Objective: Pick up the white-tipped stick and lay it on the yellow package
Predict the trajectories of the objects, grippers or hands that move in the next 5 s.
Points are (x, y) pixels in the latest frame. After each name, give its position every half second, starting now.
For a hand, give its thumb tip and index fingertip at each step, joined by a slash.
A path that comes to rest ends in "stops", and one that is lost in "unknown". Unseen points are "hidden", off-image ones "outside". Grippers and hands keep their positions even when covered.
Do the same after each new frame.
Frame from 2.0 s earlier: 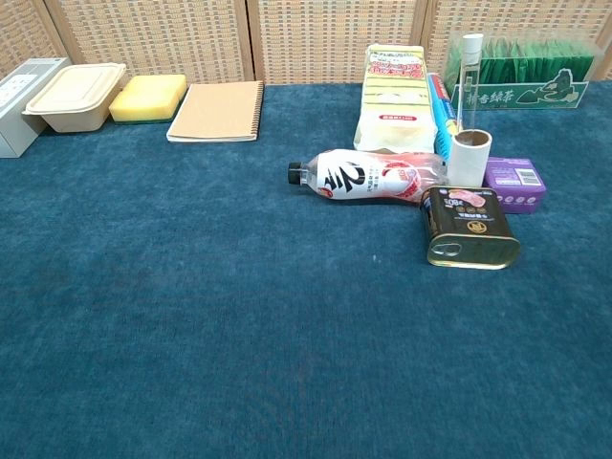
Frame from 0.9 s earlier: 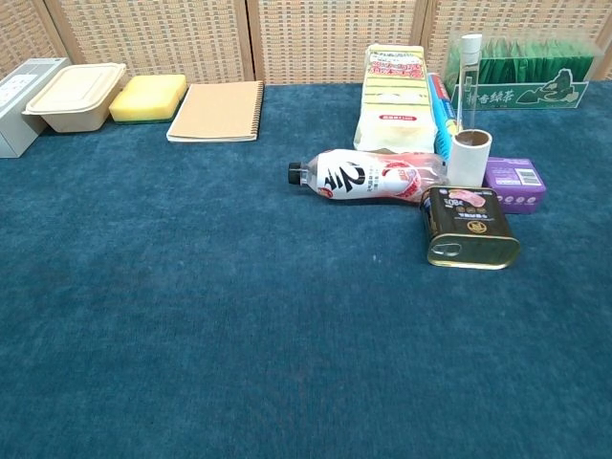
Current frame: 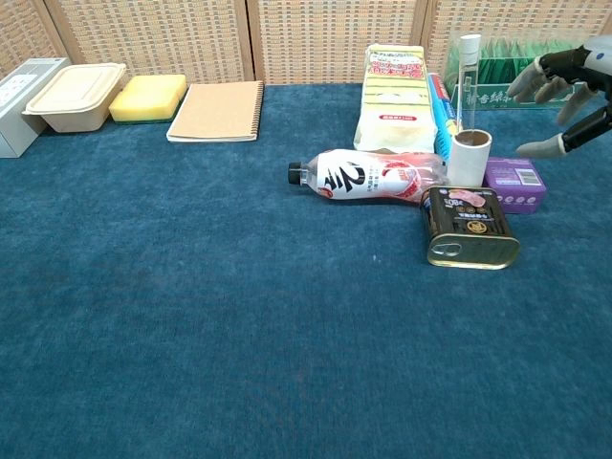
five-fingered robot hand: (518, 150)/(509, 94) (497, 142)/(491, 95) (476, 138)/(473, 93) (453, 142)/(452, 99) (433, 146)/(431, 105) (446, 133)/(444, 94) (454, 131)/(455, 94) (446, 135)/(457, 102) (445, 137)/(460, 108) stops

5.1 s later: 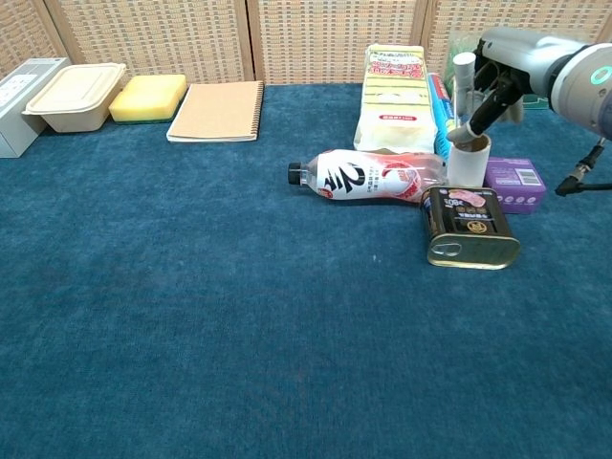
clear test tube with white cap: (464, 119) (465, 107) (476, 71) (495, 36) (528, 16) (593, 35) hidden hidden (610, 124) (570, 98) (483, 64)
five-fingered robot hand: (448, 136)/(461, 112) (448, 123)/(462, 97) (458, 87)/(474, 57) (476, 48)/(492, 20) (508, 17)/(524, 3) (583, 17)/(596, 0) outside outside outside (535, 61)/(566, 19) (427, 45)/(470, 7)

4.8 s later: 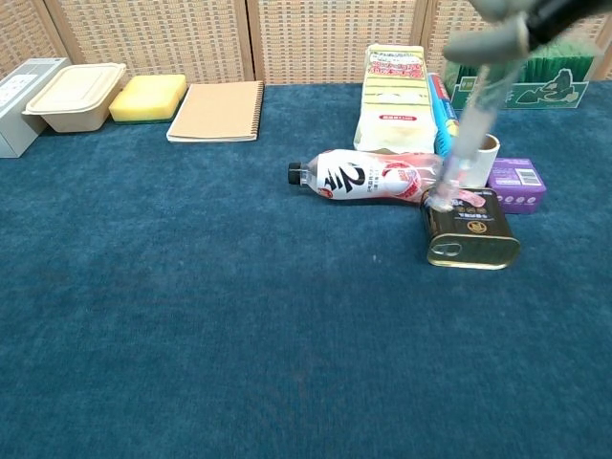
clear test tube with white cap: (501, 71) (452, 47) (484, 4) (530, 57) (512, 28) (486, 1) (498, 8) (505, 28) (500, 49) (500, 58) (500, 72)
five-fingered robot hand: (446, 51)/(490, 11) (395, 33)/(435, 0) outside (490, 66)/(532, 31) outside outside outside outside (467, 25)/(493, 2) (467, 37)/(495, 12) (465, 57)/(492, 34)

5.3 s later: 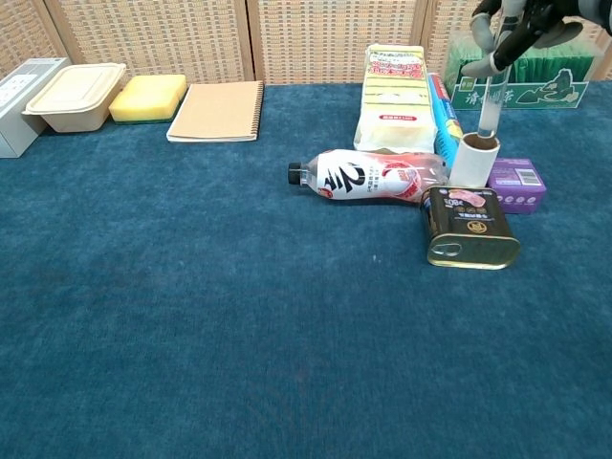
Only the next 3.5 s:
clear test tube with white cap: (498, 79) (489, 97) (489, 109) (498, 110) (494, 115) (446, 140) (444, 147) (444, 147)
white cardboard roll: (472, 164) (474, 164) (478, 164) (485, 164) (486, 164) (470, 166) stops
small purple box: (514, 186) (514, 186) (517, 185) (523, 184) stops
five-fingered robot hand: (463, 71)/(489, 49) (456, 94)/(479, 75) (458, 111)/(478, 92) (469, 112)/(479, 92) (480, 119)/(471, 90) (490, 127)/(474, 70) (519, 106)/(504, 44) (566, 107)/(538, 22)

